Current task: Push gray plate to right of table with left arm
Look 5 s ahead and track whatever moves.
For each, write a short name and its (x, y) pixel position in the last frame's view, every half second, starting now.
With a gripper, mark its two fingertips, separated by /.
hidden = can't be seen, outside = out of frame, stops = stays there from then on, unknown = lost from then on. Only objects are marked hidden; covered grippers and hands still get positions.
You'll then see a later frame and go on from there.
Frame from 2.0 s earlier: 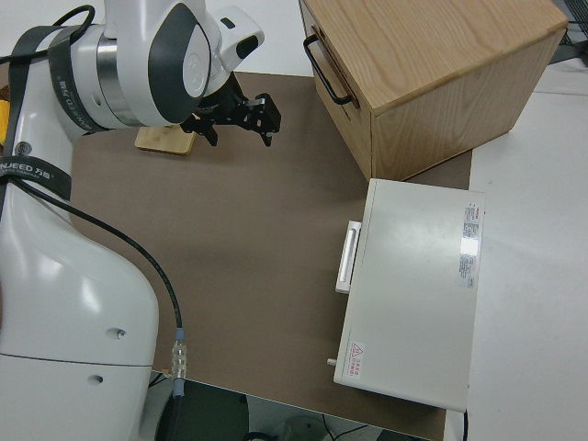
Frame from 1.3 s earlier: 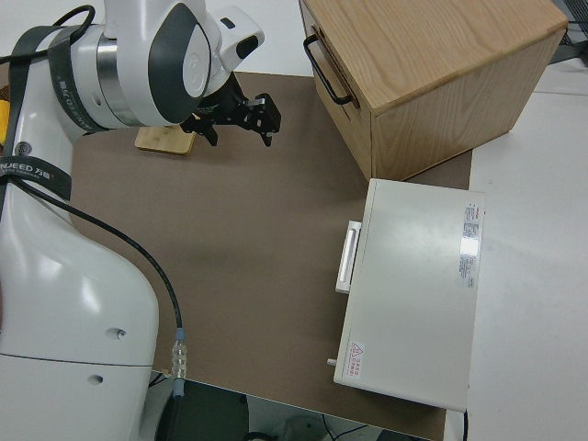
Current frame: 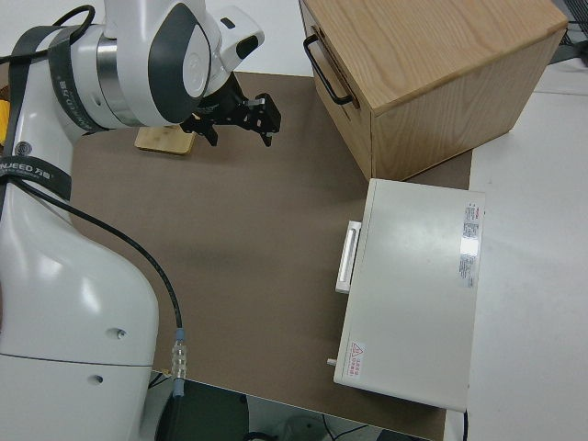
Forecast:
gray plate: hidden hidden hidden hidden hidden hidden hidden hidden hidden (79, 246) (115, 250)
left gripper: outside outside outside outside outside outside outside outside outside (46, 241)/(46, 252) (83, 243)/(83, 254)

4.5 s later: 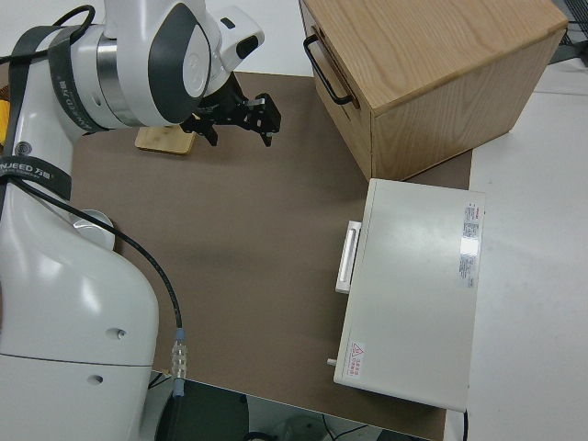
gray plate: (79, 246) (118, 250) (157, 254) (188, 254) (215, 254) (223, 254) (229, 254) stops
left gripper: (46, 241)/(46, 252) (86, 243)/(86, 254) (126, 245)/(126, 257) (156, 247)/(156, 259) (184, 248)/(184, 261) (196, 248)/(197, 260) (200, 244)/(202, 256) (186, 231)/(186, 242) (171, 218)/(170, 229) (121, 202)/(120, 211) (74, 185)/(73, 194)

